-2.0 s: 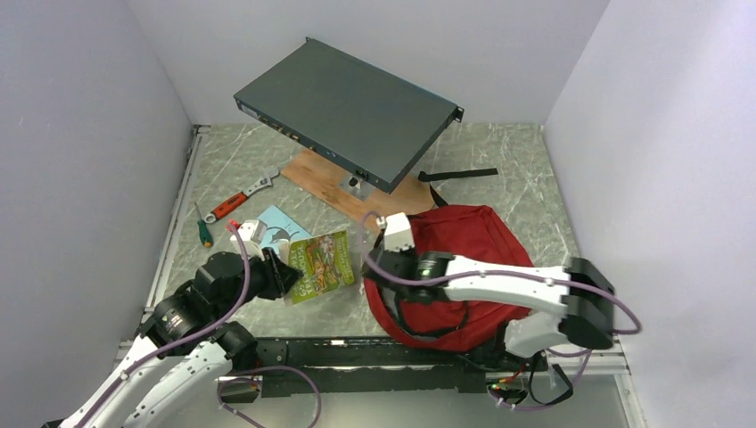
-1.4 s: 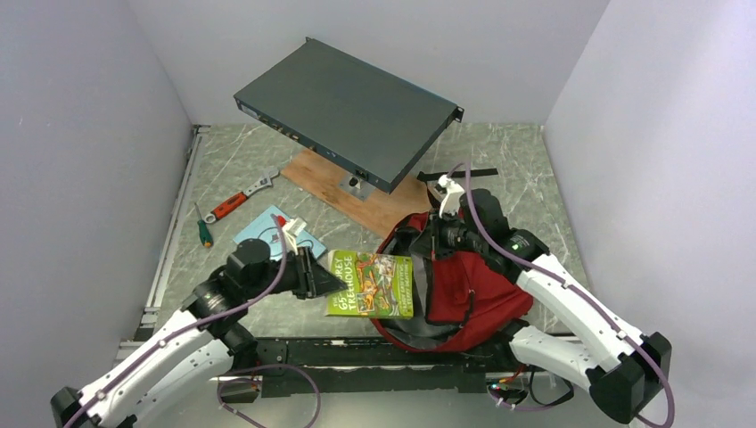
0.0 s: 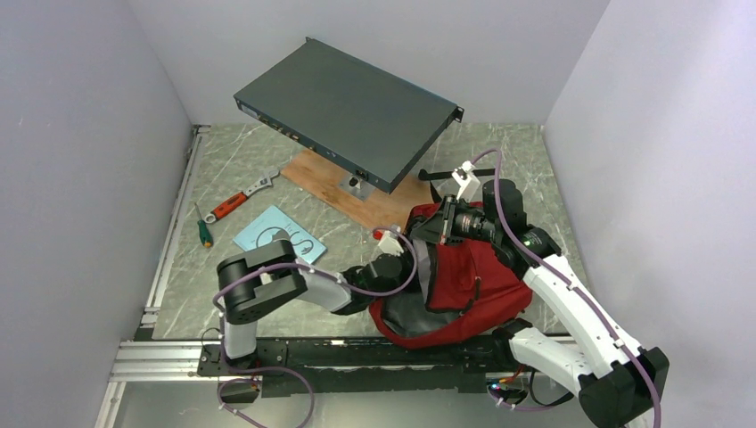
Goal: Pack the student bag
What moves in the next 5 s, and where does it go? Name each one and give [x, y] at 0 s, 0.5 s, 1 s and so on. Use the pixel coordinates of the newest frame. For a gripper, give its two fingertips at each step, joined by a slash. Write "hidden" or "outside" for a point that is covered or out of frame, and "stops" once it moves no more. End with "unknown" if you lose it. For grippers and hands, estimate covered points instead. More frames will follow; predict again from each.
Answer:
robot's left gripper: [442, 271]/[445, 269] [440, 274]/[453, 263] [417, 281]/[441, 266] [359, 275]/[392, 279] [260, 266]/[296, 260] [257, 262]/[283, 244] [252, 281]/[263, 254] [257, 280]/[267, 253] [263, 273]/[275, 247] [266, 266]/[278, 243] [263, 274]/[276, 249]
robot's right gripper: [411, 233]/[411, 233] [414, 237]/[414, 237] [416, 238]/[416, 238] [418, 239]/[418, 239] [400, 258]/[410, 255] [363, 290]/[385, 270] [303, 258]/[314, 249] [322, 240]/[327, 235] [318, 247]/[320, 245] [300, 259]/[301, 258] [317, 253]/[319, 251]

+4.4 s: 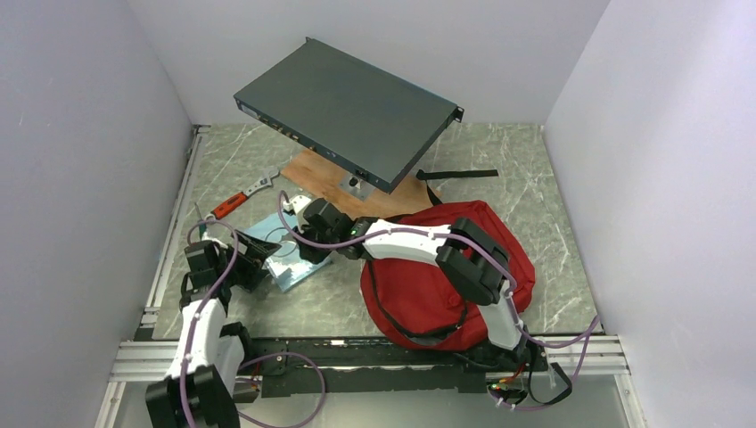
light blue book: [285, 249] [283, 248] [283, 248] [284, 244] [284, 238] [280, 236] [283, 244] [294, 245] [342, 245] [367, 252] [366, 264]
robot's left gripper: [267, 270]/[278, 247] [263, 272]/[276, 247] [268, 278]/[282, 254] [276, 273]/[292, 251] [278, 256]/[280, 253] [273, 250]/[273, 250] [274, 263]/[274, 263] [251, 246]/[272, 227] [261, 227]/[284, 225] [291, 238]/[297, 225] [323, 273]/[324, 247]
robot's right gripper: [302, 256]/[303, 255] [315, 256]/[317, 253] [323, 252]/[324, 252] [322, 246]/[323, 246] [322, 245]/[324, 244] [315, 291]/[333, 264] [290, 287]/[305, 258] [314, 267]/[316, 265] [364, 256]/[365, 254] [404, 267]/[404, 263] [402, 278]/[402, 276]

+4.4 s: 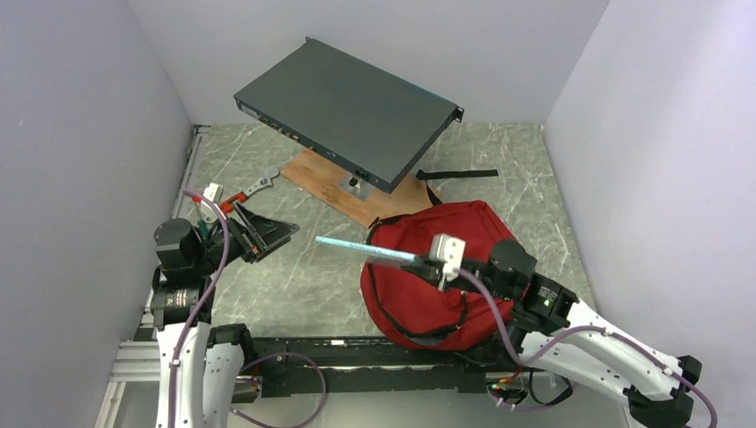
light blue book: [367, 251] [367, 263] [366, 275] [365, 285] [365, 287] [371, 288] [362, 281] [348, 270] [319, 265] [273, 276] [265, 283]
robot's left gripper: [288, 236]/[296, 225] [317, 266]/[318, 241] [346, 284]/[347, 266] [354, 286]/[354, 273] [355, 285]/[353, 273] [357, 288]/[350, 273] [355, 283]/[354, 280] [346, 271]/[346, 269] [305, 265]/[306, 264] [259, 284]/[262, 282] [258, 284]/[261, 283]
robot's right gripper: [402, 264]/[403, 261] [404, 277]/[404, 275] [395, 280]/[395, 278] [392, 286]/[392, 284] [393, 286]/[393, 284] [401, 290]/[400, 288] [403, 291]/[402, 289] [405, 304]/[399, 272] [415, 319]/[421, 272] [386, 291]/[417, 272] [362, 288]/[389, 276]

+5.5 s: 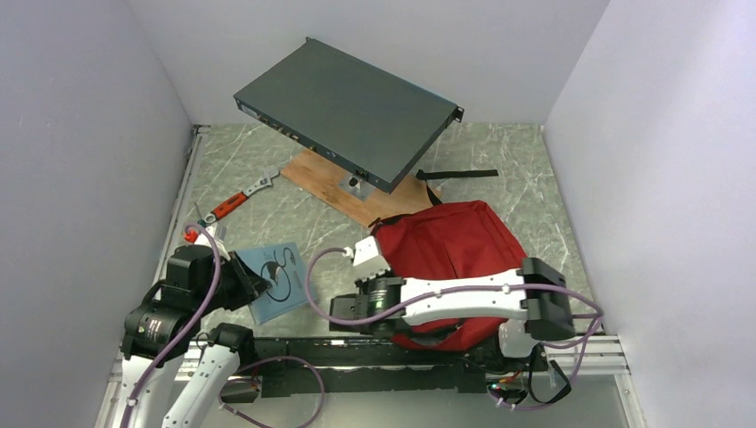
light blue book: [268, 283] [325, 265] [364, 271] [399, 277] [416, 276] [434, 275] [445, 274] hidden hidden hidden hidden
robot's left gripper: [266, 285]/[269, 283] [311, 269]/[312, 267] [359, 285]/[360, 284] [400, 279]/[402, 278] [449, 264]/[451, 262] [459, 264]/[467, 257] [433, 279]/[455, 268] [401, 283]/[418, 294] [348, 278]/[366, 281] [340, 261]/[360, 259] [366, 237]/[373, 229]
robot's right gripper: [394, 279]/[394, 279] [432, 239]/[432, 239] [425, 236]/[425, 236] [425, 236]/[425, 236] [431, 240]/[431, 240] [443, 244]/[443, 244] [444, 250]/[444, 250] [448, 257]/[449, 257] [383, 325]/[403, 303] [393, 247]/[420, 243] [427, 239]/[443, 242]

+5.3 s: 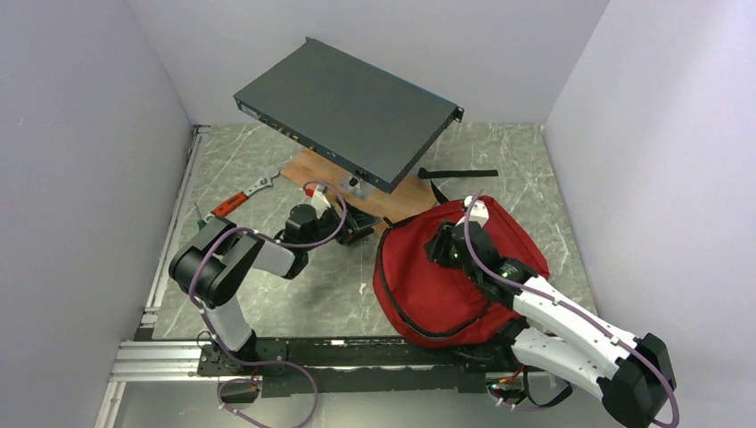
robot's left gripper: [373, 230]/[380, 220] [386, 222]/[391, 217] [393, 211]/[393, 211] [386, 211]/[386, 211] [361, 231]/[361, 231] [353, 214]/[353, 214] [367, 228]/[367, 228] [364, 235]/[364, 235] stops
robot's right gripper: [426, 244]/[438, 246] [430, 248]/[436, 249] [427, 250]/[432, 250] [426, 249]/[428, 249] [414, 229]/[415, 230] [400, 220]/[419, 219] [402, 255]/[416, 254] [373, 266]/[389, 243] [365, 259]/[375, 235] [361, 250]/[370, 228] [354, 241]/[357, 234]

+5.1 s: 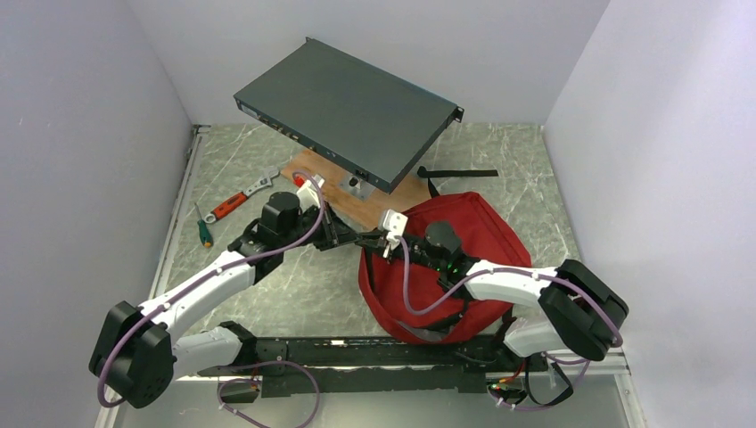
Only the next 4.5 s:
robot's left gripper: [359, 237]/[361, 237] [340, 229]/[356, 226] [371, 226]/[387, 226] [382, 225]/[382, 225] [379, 224]/[379, 224] [350, 243]/[364, 240] [367, 281]/[379, 277] [361, 259]/[361, 259] [354, 253]/[354, 253] [355, 248]/[355, 248]
robot's right gripper: [356, 240]/[356, 239] [369, 253]/[369, 253] [363, 257]/[363, 257] [354, 263]/[354, 263] [372, 314]/[372, 314] [382, 294]/[382, 294] [381, 295]/[381, 295] [386, 294]/[386, 294] [405, 293]/[405, 293] [457, 296]/[457, 296]

